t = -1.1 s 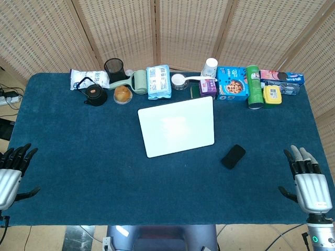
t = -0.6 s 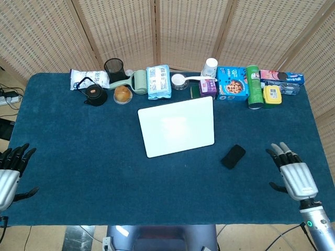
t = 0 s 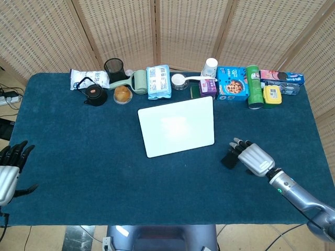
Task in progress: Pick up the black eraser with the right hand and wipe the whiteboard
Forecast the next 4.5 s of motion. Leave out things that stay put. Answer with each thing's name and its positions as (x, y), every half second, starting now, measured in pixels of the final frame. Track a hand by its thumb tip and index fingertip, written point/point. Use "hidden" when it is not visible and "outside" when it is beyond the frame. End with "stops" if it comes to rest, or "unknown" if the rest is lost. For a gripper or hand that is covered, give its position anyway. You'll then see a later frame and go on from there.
black eraser: (233, 156) (233, 156) (233, 156) (232, 157) (221, 147) (204, 136) (192, 127) (196, 124) (200, 126) (201, 130)
right robot hand: (247, 170)/(229, 150) (235, 165)/(222, 150) (233, 163)/(221, 151) (232, 163)/(220, 152) (221, 154)/(212, 142) (204, 144)/(195, 132) (189, 136)/(181, 124) (192, 133)/(184, 117) (194, 134)/(184, 109) (195, 137)/(182, 112)

